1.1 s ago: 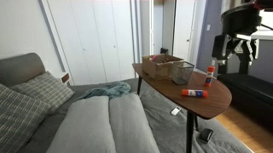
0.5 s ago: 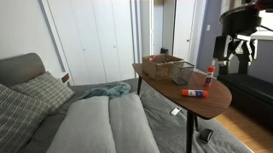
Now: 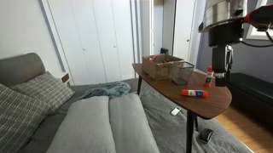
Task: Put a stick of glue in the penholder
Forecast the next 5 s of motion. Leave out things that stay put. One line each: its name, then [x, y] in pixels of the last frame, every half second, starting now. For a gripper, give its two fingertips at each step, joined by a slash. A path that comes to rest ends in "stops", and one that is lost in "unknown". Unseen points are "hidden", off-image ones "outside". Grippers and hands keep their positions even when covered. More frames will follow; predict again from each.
orange-capped glue stick: [195, 93] [195, 93] [195, 93] [195, 93] [195, 93] [195, 93] [195, 93] [196, 93] [201, 82] [204, 65] [194, 55]
gripper: [226, 81]/[220, 86] [206, 87]/[204, 96] [202, 85]/[201, 94] [191, 80]/[194, 89] [187, 82]/[191, 92] [185, 86]/[189, 96] [187, 88]/[190, 98] [188, 91]/[189, 96] [195, 81]/[196, 84] [198, 60]/[198, 62] [189, 51]/[188, 53]

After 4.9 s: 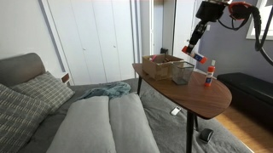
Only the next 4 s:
orange-capped glue stick: [194, 55] [192, 54] [185, 54] [182, 58] [181, 64] [180, 70] [180, 75] stops
gripper: [190, 50]/[188, 52] [189, 50]/[187, 52] [182, 47]/[180, 49] [178, 52]/[176, 53] [178, 57]/[176, 58] [180, 58]/[175, 60] [186, 53]/[176, 57] [190, 46]/[181, 50] [201, 39]/[194, 43]

